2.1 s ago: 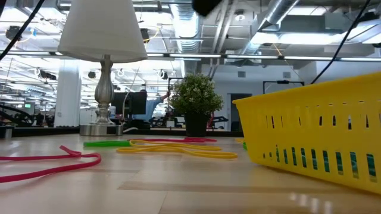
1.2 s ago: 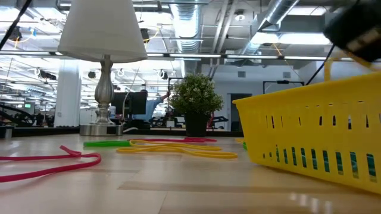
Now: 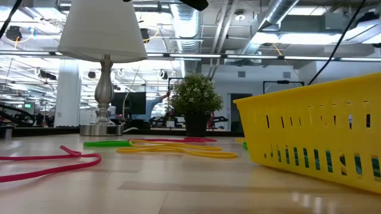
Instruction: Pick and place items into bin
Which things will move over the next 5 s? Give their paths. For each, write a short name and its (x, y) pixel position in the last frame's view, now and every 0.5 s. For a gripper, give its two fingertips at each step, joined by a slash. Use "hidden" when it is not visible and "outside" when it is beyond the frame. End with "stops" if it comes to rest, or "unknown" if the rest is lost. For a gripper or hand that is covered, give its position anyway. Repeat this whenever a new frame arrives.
yellow rubber band: (177, 152) (177, 152) (177, 152) (177, 152) (177, 152) (177, 152) (194, 109) (214, 55) (250, 15) (333, 52) (350, 162)
robot's left gripper: (206, 7)/outside (204, 1)/outside (204, 1)/outside (189, 27)/(196, 20) (170, 118)/(172, 119) (165, 148)/(166, 150) (167, 153)/(169, 155) (176, 149)/(176, 149) outside (370, 2)/(370, 2) (351, 58)/(380, 42)

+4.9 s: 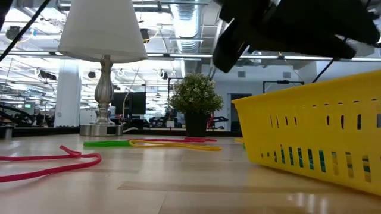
yellow rubber band: (174, 145) (174, 145) (174, 145) (174, 145) (179, 141) (199, 125) hidden hidden hidden hidden hidden
robot's left gripper: (357, 54)/(378, 43) (234, 64)/(242, 63) (161, 97)/(159, 101) (166, 144)/(165, 148) (171, 153)/(171, 153) (236, 69)/(236, 69) outside (347, 94)/(366, 92) (270, 29)/(286, 21) (199, 14)/(205, 11) outside
robot's right gripper: outside outside outside outside outside outside outside outside outside (324, 1)/(324, 1) (286, 53)/(286, 53)

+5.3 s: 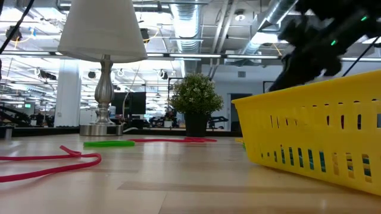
yellow rubber band: (248, 141) (248, 141) (248, 141) (269, 107) (290, 74) (311, 40) (374, 27) hidden (356, 33) hidden hidden
robot's right gripper: (271, 90)/(271, 90) (253, 124)/(251, 124) (247, 142)/(244, 140) (248, 150)/(248, 150) (245, 122)/(245, 122) outside outside outside outside outside/(372, 4) outside/(328, 7)

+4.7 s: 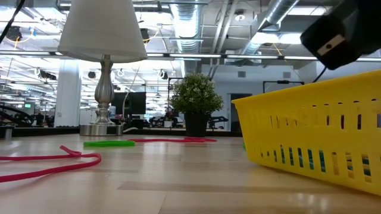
red rubber band: (200, 140) (200, 140) (200, 140) (201, 140) (203, 139) (205, 139) (289, 22) (354, 49) hidden hidden hidden
robot's left gripper: outside (137, 6)/(143, 1) outside outside outside outside outside outside outside outside outside
robot's right gripper: outside/(358, 41) outside (235, 61)/(231, 66) (193, 119)/(195, 120) (193, 136)/(196, 136) (201, 134)/(201, 134) (278, 6)/(278, 7) (351, 34)/(351, 34) outside (346, 24)/(337, 33) (319, 23)/(315, 28)

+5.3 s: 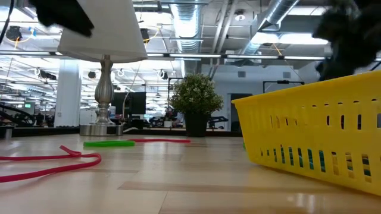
red rubber band: hidden hidden hidden hidden (352, 33) (344, 43) (341, 55) (348, 67) (355, 79) (341, 85) (338, 108)
robot's left gripper: (92, 35)/(93, 30) (100, 65)/(99, 58) (100, 65)/(99, 57) (100, 66)/(99, 58) (101, 65)/(100, 58) (97, 76)/(98, 69) (87, 80)/(87, 69) (74, 132)/(70, 122) (73, 136)/(64, 121) (80, 145)/(68, 140) (80, 145)/(68, 142)
robot's right gripper: (321, 83)/(318, 86) (320, 129)/(319, 130) (312, 150)/(312, 150) (298, 126)/(298, 126) outside outside (369, 10)/(351, 34) outside outside (341, 55)/(325, 75) (357, 70)/(339, 88)

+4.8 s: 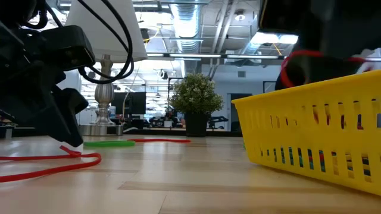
red rubber band: (324, 86) (351, 133) (351, 140) stops
red rubber band: (49, 163) (49, 163) (49, 163) (49, 164) (50, 165) (73, 136) (178, 82) (262, 39) hidden hidden hidden
robot's left gripper: (81, 145)/(68, 141) (83, 144)/(72, 140) (74, 145)/(62, 139) (88, 153)/(69, 152) (84, 168)/(72, 173) (139, 98)/(139, 98) outside outside outside (221, 28)/(228, 23) (132, 43)/(133, 43)
robot's right gripper: (332, 58)/(319, 78) (356, 87)/(339, 95) (364, 55)/(346, 69) (373, 54)/(353, 69) (375, 53)/(355, 69) (379, 50)/(360, 66) outside outside outside outside outside

